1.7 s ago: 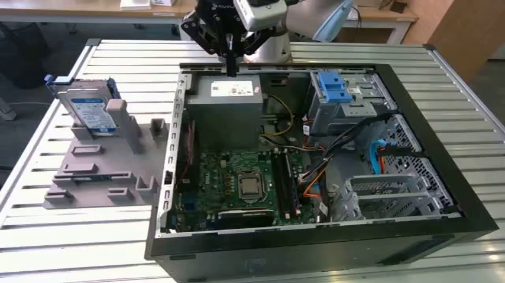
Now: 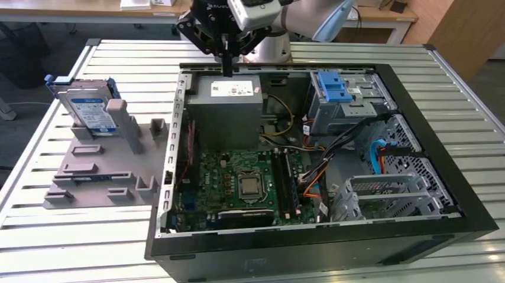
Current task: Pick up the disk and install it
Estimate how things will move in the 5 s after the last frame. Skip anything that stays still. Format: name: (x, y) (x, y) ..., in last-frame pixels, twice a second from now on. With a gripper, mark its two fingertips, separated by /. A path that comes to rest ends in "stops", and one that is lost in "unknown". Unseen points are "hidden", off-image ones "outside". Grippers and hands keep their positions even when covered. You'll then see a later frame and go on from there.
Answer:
gripper: (231, 75)/(230, 75) (230, 75)/(230, 75) (229, 75)/(229, 75) (228, 75)/(228, 75) (228, 75)/(227, 75) (215, 77)/(215, 77) (213, 77)/(212, 77) (212, 78)/(212, 78) (209, 78)/(209, 78) stops

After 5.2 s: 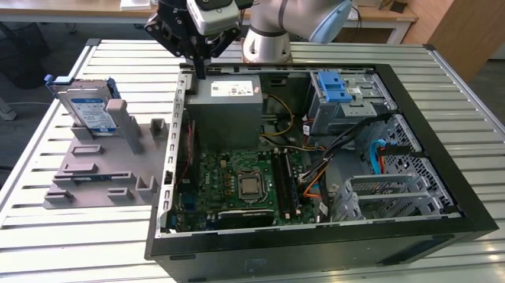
gripper: (205, 77)/(204, 77) (201, 76)/(200, 76) (198, 75)/(198, 75) (196, 74)/(196, 74) (195, 74)/(194, 74) (193, 74)/(193, 74) (192, 74)/(192, 74) (191, 74)/(191, 74) stops

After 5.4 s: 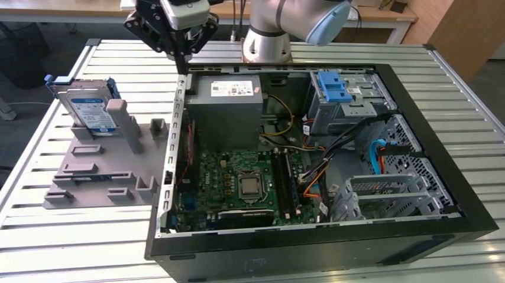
gripper: (187, 73)/(187, 73) (185, 74)/(185, 74) (184, 74)/(184, 74) (182, 73)/(182, 73) (174, 71)/(173, 71) (162, 69)/(162, 69) (150, 68)/(150, 68) (138, 67)/(137, 67) (133, 67)/(133, 67) (133, 67)/(132, 67) (127, 66)/(127, 66)

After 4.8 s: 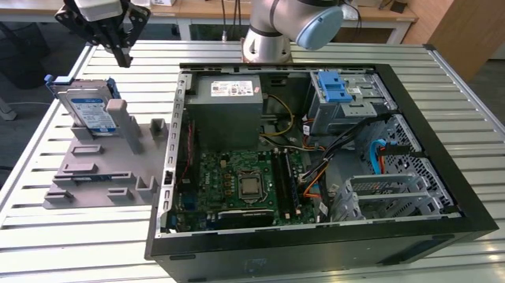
gripper: (129, 66)/(129, 66) (124, 66)/(124, 66) (117, 65)/(117, 65) (107, 65)/(107, 65) (98, 64)/(98, 64) (90, 64)/(90, 64) (84, 64)/(83, 64) (78, 64)/(78, 64) (75, 64)/(75, 64) (72, 65)/(71, 65) (68, 65)/(67, 65)

